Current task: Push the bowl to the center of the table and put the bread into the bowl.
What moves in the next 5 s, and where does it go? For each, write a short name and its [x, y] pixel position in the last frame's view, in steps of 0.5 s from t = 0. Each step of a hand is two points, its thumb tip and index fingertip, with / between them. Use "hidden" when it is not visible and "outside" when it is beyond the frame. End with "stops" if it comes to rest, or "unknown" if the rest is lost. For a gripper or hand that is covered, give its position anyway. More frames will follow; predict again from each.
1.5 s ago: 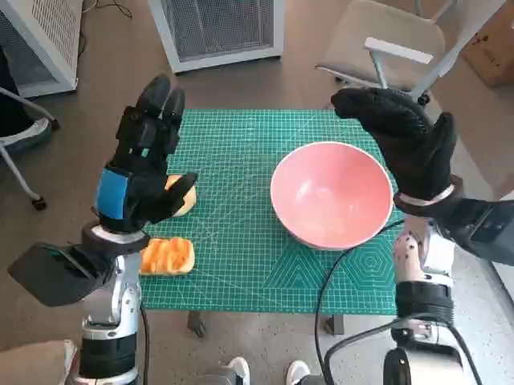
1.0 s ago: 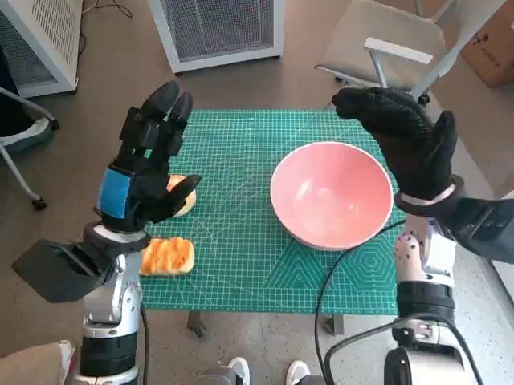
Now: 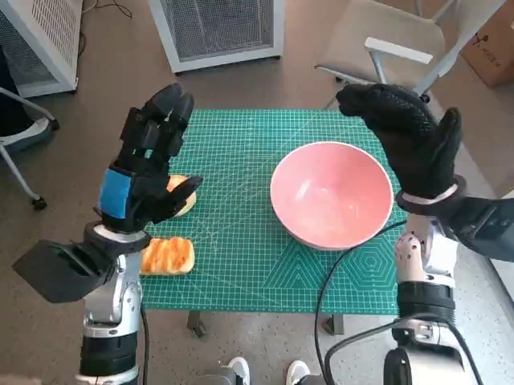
pink bowl: [331, 196] [331, 196] [331, 196] [331, 196] [331, 196] [331, 196] [331, 196] [331, 196] [326, 198] [321, 201] [316, 204]
hand on the left: [201, 178]/[190, 96] [201, 179]/[190, 97] [201, 180]/[190, 99] [201, 180]/[190, 99] [201, 181]/[189, 99] [199, 183]/[188, 100] [195, 185]/[184, 101] [194, 185]/[181, 103] [191, 187]/[179, 104] [189, 189]/[176, 106] [187, 190]/[173, 107]
hand on the right: [454, 109]/[338, 95] [471, 95]/[379, 81] [488, 81]/[421, 66] [483, 89]/[425, 80] [474, 99]/[421, 92] [462, 111]/[413, 107] [450, 119]/[404, 118] [440, 124]/[398, 125] [427, 127]/[386, 129] [413, 130]/[374, 133] [400, 133]/[362, 136]

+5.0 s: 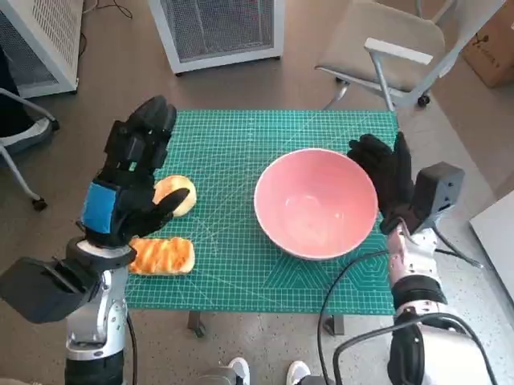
pink bowl: [316, 204] [304, 206] [293, 208] [282, 210] [280, 210] stops
hand on the left: [187, 190]/[173, 107] [182, 191]/[167, 109] [177, 192]/[161, 111] [173, 192]/[155, 112] [170, 193]/[152, 113] [168, 194]/[148, 114] [169, 192]/[149, 112] [172, 190]/[153, 108] [174, 203]/[156, 108] [168, 230]/[155, 131] [160, 260]/[151, 164]
hand on the right: [400, 133]/[362, 136] [387, 130]/[349, 133] [373, 127]/[336, 130] [360, 124]/[323, 127] [363, 113]/[325, 117] [366, 103]/[326, 107] [392, 83]/[338, 77] [427, 77]/[336, 59] [437, 91]/[329, 72] [433, 97]/[321, 78] [423, 96]/[314, 80]

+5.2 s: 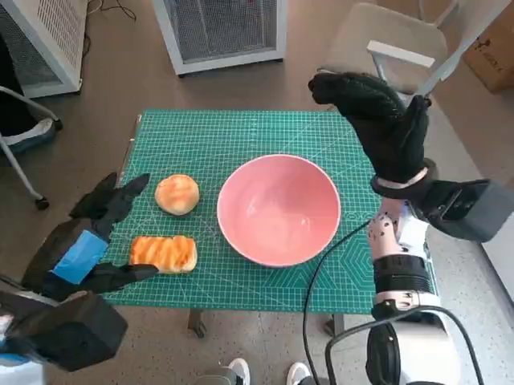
long striped bread: [161, 256] [161, 256] [161, 256] [161, 256] [161, 256] [160, 254] [158, 249] [156, 241] [153, 233] [168, 189] [213, 159]
hand on the left: [157, 269]/[149, 175] [164, 279]/[160, 191] [166, 283]/[168, 204] [167, 282]/[175, 213] [167, 280]/[180, 220] [165, 277]/[178, 225] [161, 272]/[176, 229] [160, 265]/[176, 221] [158, 258]/[177, 213] [168, 217]/[194, 165] [207, 188]/[241, 140]

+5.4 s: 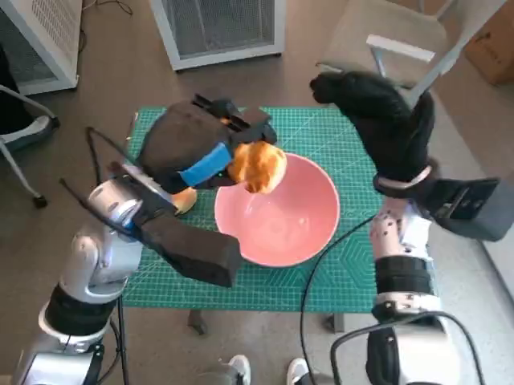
long striped bread: [247, 153] [256, 163] [265, 173] [270, 184] [271, 207] [275, 219] stops
hand on the left: [235, 180]/[274, 137] [246, 188]/[284, 148] [256, 196]/[295, 159] [262, 203]/[301, 162] [262, 202]/[304, 153] [253, 204]/[297, 143] [212, 204]/[250, 132] [163, 206]/[192, 124] [149, 217]/[169, 132] [153, 222]/[171, 141] [166, 216]/[181, 142]
hand on the right: [426, 93]/[313, 82] [429, 98]/[316, 84] [432, 104]/[319, 86] [431, 105]/[319, 86] [429, 107]/[318, 89] [427, 108]/[316, 90] [428, 106]/[317, 90] [428, 101]/[316, 89] [424, 99]/[310, 89] stops

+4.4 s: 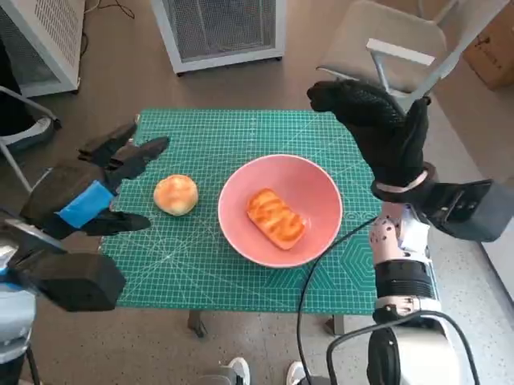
hand on the left: [150, 223]/[169, 140] [163, 217]/[179, 142] [176, 211]/[190, 143] [177, 212]/[194, 146] [175, 214]/[196, 150] [174, 215]/[193, 159] [173, 216]/[188, 166] [173, 215]/[186, 170] [173, 214]/[187, 172] stops
hand on the right: [422, 99]/[309, 91] [423, 99]/[311, 90] [425, 98]/[312, 89] [427, 98]/[315, 88] [430, 98]/[317, 87] [431, 98]/[318, 86] [430, 98]/[318, 87] [432, 100]/[319, 88] stops

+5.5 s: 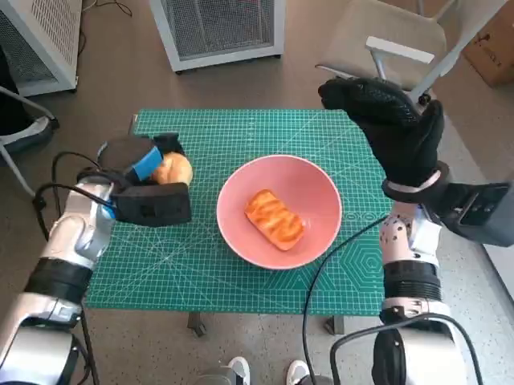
round bread bun: [170, 172] [195, 161] [220, 150] [242, 154] [263, 167] [284, 181] [291, 188] [289, 189] [291, 193] [293, 197] [294, 199]
hand on the left: [166, 192]/[182, 153] [185, 180]/[208, 139] [204, 168]/[235, 126] [224, 170]/[258, 129] [244, 181]/[281, 144] [264, 193]/[303, 159] [272, 201]/[313, 163] [272, 207]/[313, 160] [270, 206]/[305, 149] [268, 204]/[296, 138] [264, 201]/[288, 129]
hand on the right: [436, 101]/[320, 88] [437, 101]/[321, 88] [439, 100]/[322, 87] [441, 102]/[325, 88] [444, 105]/[328, 91] [447, 108]/[331, 94] [449, 108]/[332, 94] [451, 107]/[333, 92] [449, 107]/[332, 93] [447, 107]/[330, 94] [444, 107]/[328, 93]

